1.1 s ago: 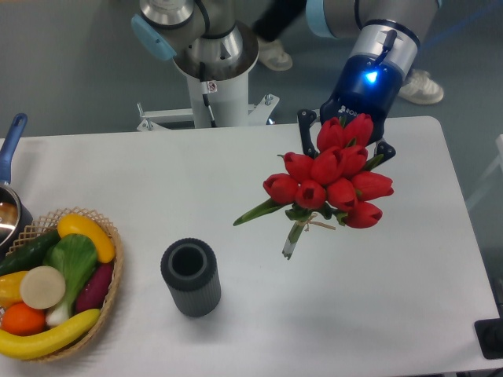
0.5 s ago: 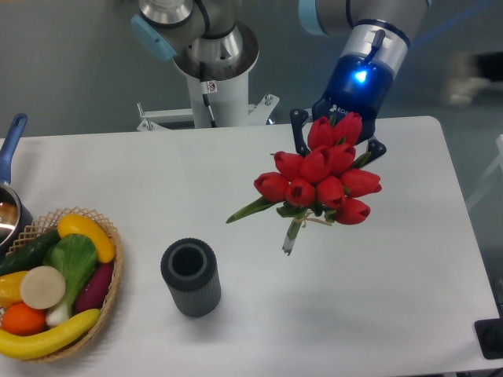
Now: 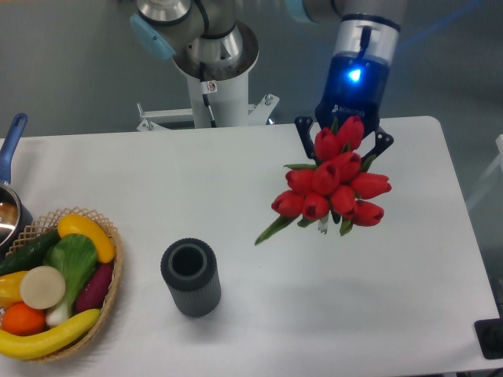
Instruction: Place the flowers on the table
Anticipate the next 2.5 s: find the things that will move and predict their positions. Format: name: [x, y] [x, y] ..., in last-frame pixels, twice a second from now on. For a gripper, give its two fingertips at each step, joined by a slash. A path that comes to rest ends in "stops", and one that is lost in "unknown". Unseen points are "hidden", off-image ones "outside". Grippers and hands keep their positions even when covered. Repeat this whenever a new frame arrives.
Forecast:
red tulip bouquet: [331, 180] [328, 198] [325, 216] [323, 227] [320, 234] [318, 241]
gripper: [338, 195]/[324, 192] [329, 215]/[317, 212] [333, 212]/[324, 208] [332, 225]/[324, 220] [338, 233]/[314, 218] [353, 232]/[316, 212]

